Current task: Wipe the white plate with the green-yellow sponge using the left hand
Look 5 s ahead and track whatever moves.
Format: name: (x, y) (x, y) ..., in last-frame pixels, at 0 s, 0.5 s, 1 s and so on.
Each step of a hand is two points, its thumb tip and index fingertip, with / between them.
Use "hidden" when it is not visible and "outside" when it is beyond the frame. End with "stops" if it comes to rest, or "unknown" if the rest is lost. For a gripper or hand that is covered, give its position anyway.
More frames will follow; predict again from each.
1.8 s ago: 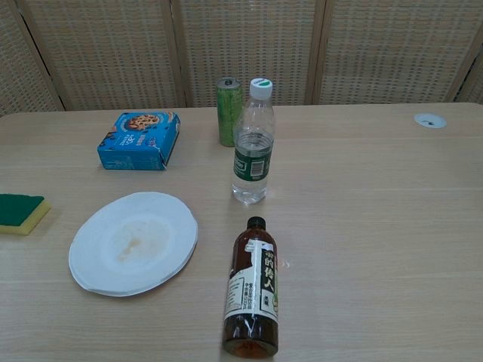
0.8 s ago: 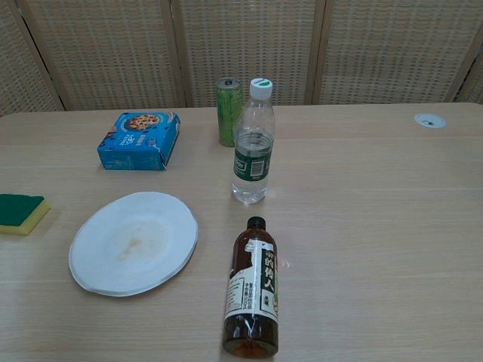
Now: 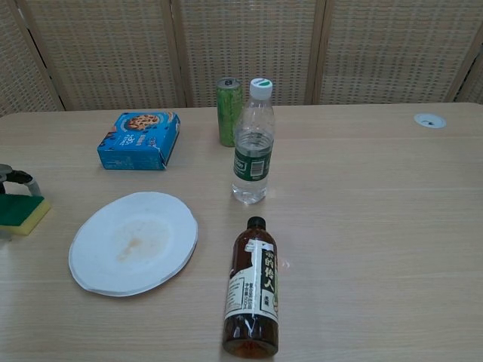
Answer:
green-yellow sponge: (17, 213) (18, 197) (82, 201) (131, 257) (137, 257) (137, 235) (140, 245) (139, 227) (131, 236) (115, 222) (112, 234)
five-fingered robot hand: (9, 239)/(38, 198) (19, 216)/(37, 180) (71, 228)/(105, 187) (123, 283)/(157, 244) (135, 281)/(164, 243) (138, 259)/(164, 220) (142, 268)/(166, 228) (142, 249)/(163, 209) (131, 259)/(155, 222) (115, 247)/(143, 210) (112, 259)/(138, 224)

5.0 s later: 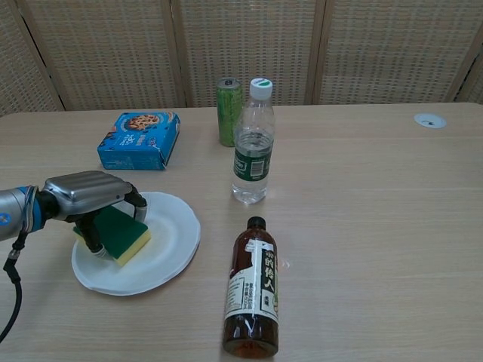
green-yellow sponge: (112, 234) (117, 223) (122, 221) (130, 225) (139, 224) (149, 224) (127, 238) (132, 231) (151, 222) (155, 238) (147, 236)
white paper plate: (137, 244) (146, 242) (152, 241) (156, 239) (157, 238) (155, 238) (143, 244) (147, 239) stops
five-fingered robot hand: (112, 259)/(138, 224) (118, 247)/(143, 212) (123, 246)/(149, 211) (129, 251)/(156, 215) (138, 249)/(165, 215) (149, 247)/(174, 213) (126, 261)/(155, 225) (133, 255)/(158, 220) (154, 244)/(176, 205) (158, 259)/(179, 219) (152, 256)/(170, 217)

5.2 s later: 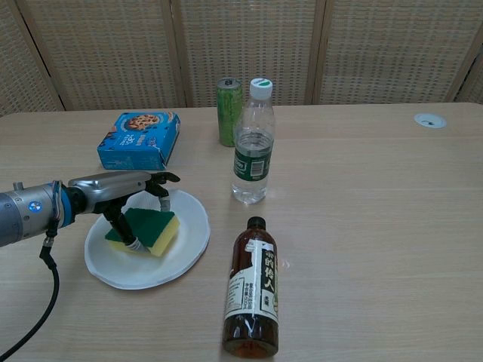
green-yellow sponge: (143, 232) (146, 231) (118, 206) (112, 218) (116, 206) (126, 216) (134, 219) (131, 218) (140, 223) (136, 220) (134, 198)
white paper plate: (148, 238) (149, 238) (149, 238) (150, 237) (153, 239) (153, 239) (154, 239) (146, 237) (144, 236) (145, 235) (138, 244)
five-fingered robot hand: (149, 252)/(165, 214) (150, 251)/(169, 214) (118, 231)/(144, 199) (104, 238)/(140, 208) (109, 227)/(142, 196) (120, 237)/(152, 206) (128, 241)/(160, 209) (127, 240)/(157, 208) (136, 245)/(166, 214) (134, 241)/(160, 213) (137, 221)/(159, 188)

